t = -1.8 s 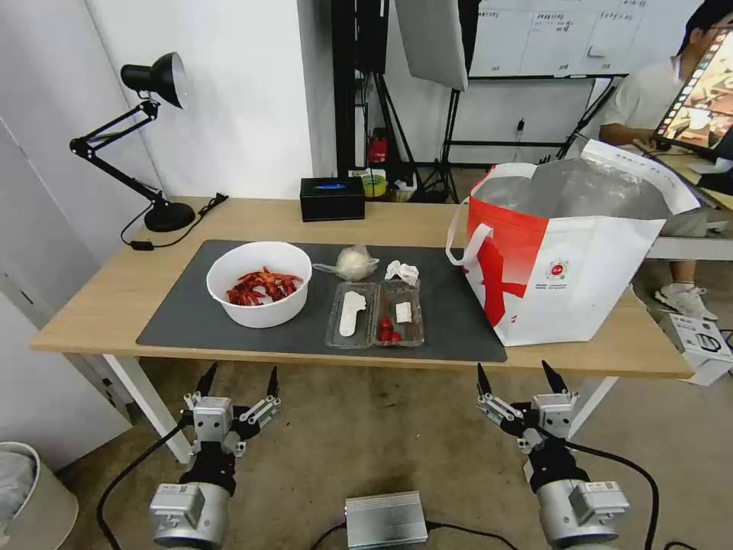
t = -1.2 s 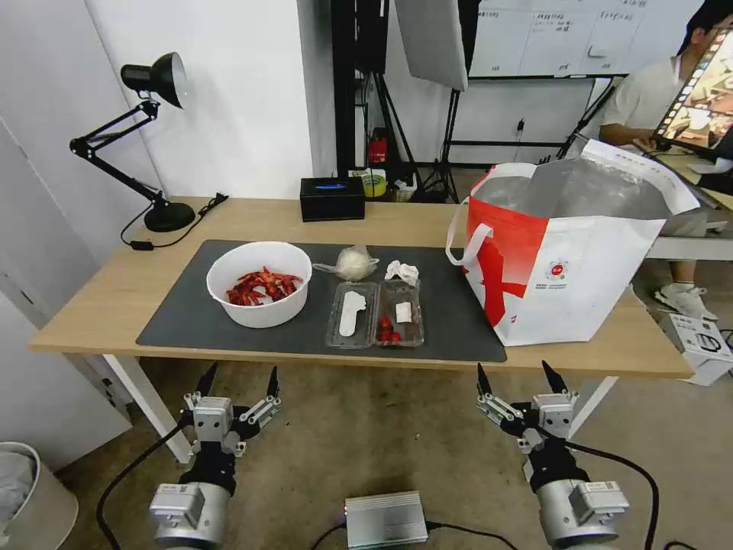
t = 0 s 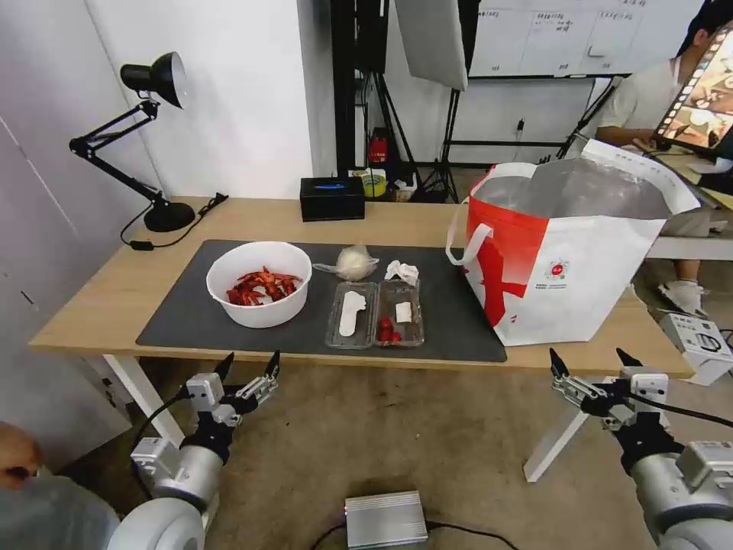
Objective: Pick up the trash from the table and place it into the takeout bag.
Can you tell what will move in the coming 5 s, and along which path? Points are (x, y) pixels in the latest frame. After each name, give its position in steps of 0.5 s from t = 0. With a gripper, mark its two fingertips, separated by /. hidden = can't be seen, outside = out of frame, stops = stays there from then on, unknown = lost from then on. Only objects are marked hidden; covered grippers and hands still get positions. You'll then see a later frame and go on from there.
robot's left gripper: (232, 356)/(279, 353) (255, 343)/(297, 337) (305, 348)/(339, 330) (342, 356)/(372, 327) (353, 355)/(384, 325) (359, 355)/(389, 324) (359, 356)/(390, 327) (358, 353)/(388, 324) (360, 349)/(390, 320) (355, 345)/(386, 318) (353, 335)/(385, 312)
robot's right gripper: (619, 354)/(552, 353) (619, 355)/(551, 353) (601, 350)/(538, 348) (598, 356)/(536, 353) (601, 357)/(539, 354) (605, 359)/(543, 355) (607, 362)/(545, 357) (606, 364)/(544, 359) stops

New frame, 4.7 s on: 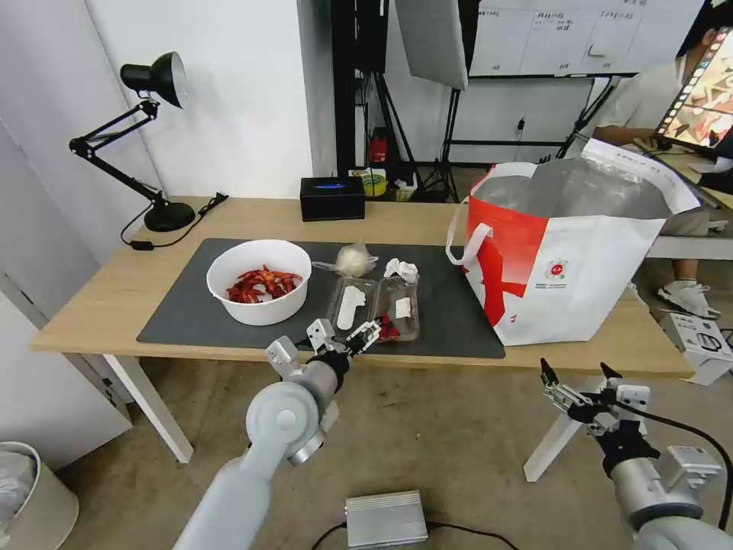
clear plastic clamshell box: (372, 309) (384, 308) (395, 307) (400, 308) stops
robot's left gripper: (350, 342)/(382, 317) (357, 329)/(390, 307) (364, 312)/(403, 303) (375, 300)/(417, 309) (364, 285)/(392, 296) (392, 300)/(393, 301) (406, 309)/(406, 309) (407, 317)/(407, 317) stops
robot's right gripper: (603, 368)/(543, 363) (603, 368)/(543, 363) (596, 368)/(538, 362) (597, 371)/(539, 364) (563, 363)/(516, 350) (530, 328)/(497, 309) (511, 316)/(484, 293) (482, 313)/(458, 288) (457, 307)/(435, 282) (440, 309)/(421, 280) (431, 316)/(412, 285)

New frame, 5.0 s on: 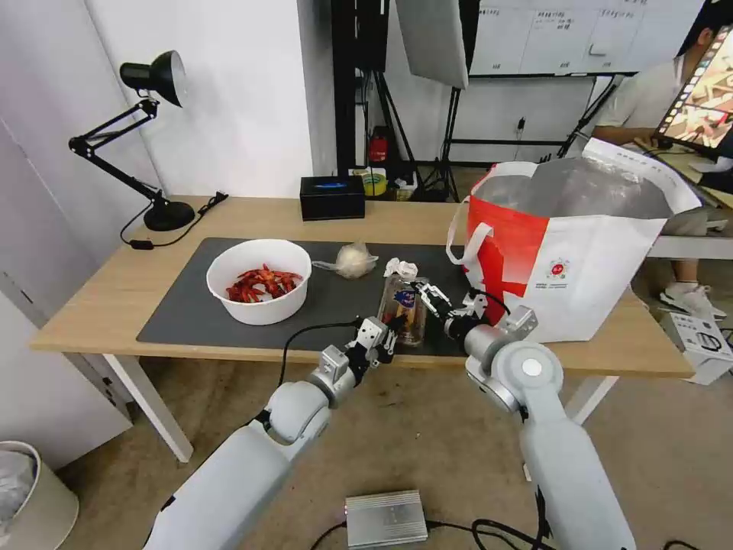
clear plastic clamshell box: (403, 312) (402, 312) (402, 312) (400, 311) (400, 311) (401, 309) (402, 307) (419, 292) (455, 256) (552, 192) (645, 147)
robot's left gripper: (405, 316)/(406, 317) (403, 318)/(404, 318) (405, 318)/(405, 318) (397, 309)/(415, 320) (362, 286)/(402, 302) (318, 286)/(362, 296) (286, 294)/(333, 302) (265, 307)/(313, 313) (254, 320)/(303, 325) (253, 330)/(302, 336) (254, 331)/(304, 338)
robot's right gripper: (431, 316)/(412, 285) (422, 314)/(402, 284) (418, 314)/(402, 292) (414, 309)/(410, 304) (412, 308)/(412, 308) (412, 310)/(411, 310) (414, 299)/(414, 299) (426, 281)/(426, 281) (461, 252)/(461, 252) (565, 189)/(565, 189) (679, 135)/(679, 135)

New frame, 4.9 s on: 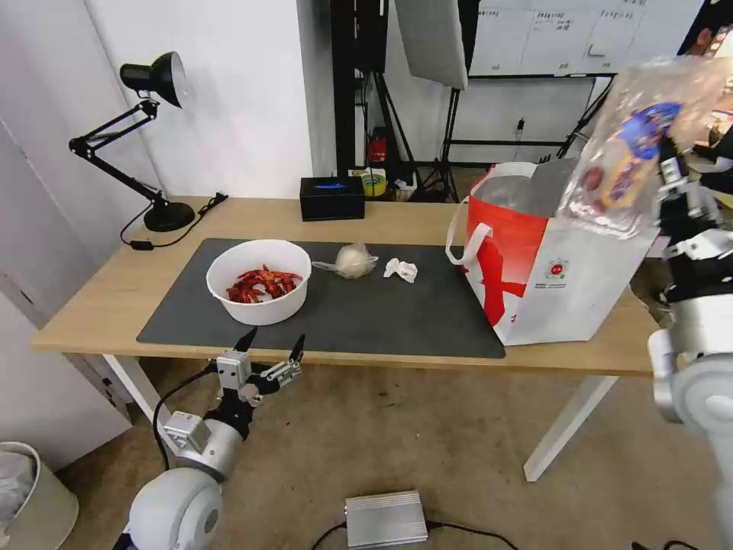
clear plastic clamshell box: (641, 147) (659, 150) (653, 160) (617, 165) (587, 170) (564, 186) hidden hidden hidden hidden hidden
robot's left gripper: (254, 331)/(304, 337) (250, 332)/(301, 339) (251, 334)/(302, 341) (253, 333)/(303, 340) (248, 334)/(299, 340) (247, 337)/(299, 343) (244, 339)/(297, 344) (249, 334)/(300, 341) (247, 332)/(298, 338) (240, 326)/(291, 332) (231, 330)/(282, 334)
robot's right gripper: (666, 141)/(665, 141) (721, 121)/(721, 121) (682, 155)/(682, 155) (641, 157)/(641, 157) (614, 157)/(614, 157) (599, 169)/(599, 169) (591, 189)/(594, 164) (592, 203)/(596, 149) (581, 183)/(542, 165) (569, 248)/(521, 238) (562, 302)/(507, 298)

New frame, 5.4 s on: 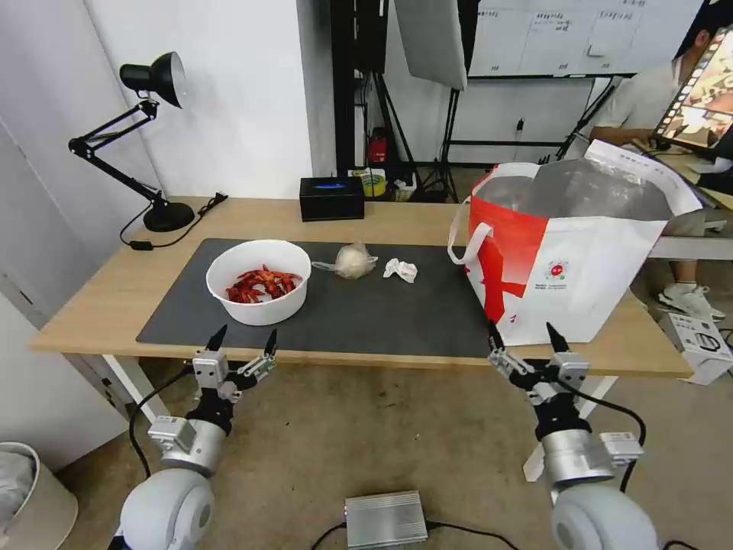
robot's left gripper: (224, 328)/(276, 331) (221, 328)/(273, 331) (220, 328)/(271, 330) (219, 327)/(271, 330) (219, 331)/(271, 333) (216, 332)/(268, 333) (216, 335)/(268, 335) (215, 337)/(267, 337) (216, 339)/(268, 338) stops
robot's right gripper: (545, 327)/(490, 324) (524, 340)/(471, 338) (519, 339)/(467, 336) (485, 314)/(437, 313) (455, 284)/(412, 283) (439, 264)/(398, 262) (426, 245)/(386, 242) (428, 253)/(390, 250) (425, 261)/(386, 260) (418, 266)/(391, 265) (407, 269)/(401, 268)

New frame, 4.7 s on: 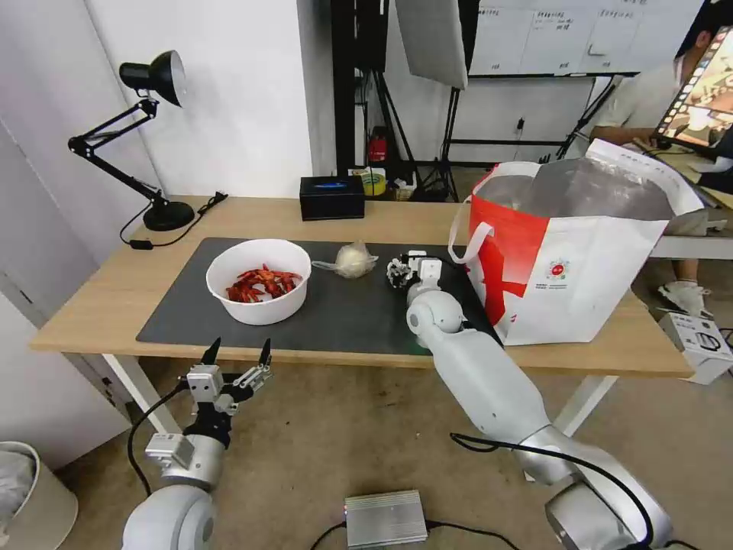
crumpled white tissue: (401, 269) (401, 268) (401, 261) (412, 240) (460, 201) (582, 135) (635, 129) (609, 154) (596, 174) (594, 160) (590, 155)
robot's left gripper: (218, 342)/(270, 341) (213, 339)/(265, 338) (212, 339)/(264, 338) (214, 342)/(266, 342) (217, 343)/(269, 343) (226, 344)/(278, 345) (233, 343)/(284, 345) stops
robot's right gripper: (413, 268)/(394, 267) (405, 271)/(404, 271) (405, 263)/(404, 263) (401, 252)/(400, 252) (462, 202)/(462, 202) (598, 130)/(597, 130) (642, 133)/(641, 133) (622, 153)/(622, 153) (610, 177)/(598, 171) (627, 182)/(596, 153) (608, 197)/(588, 149)

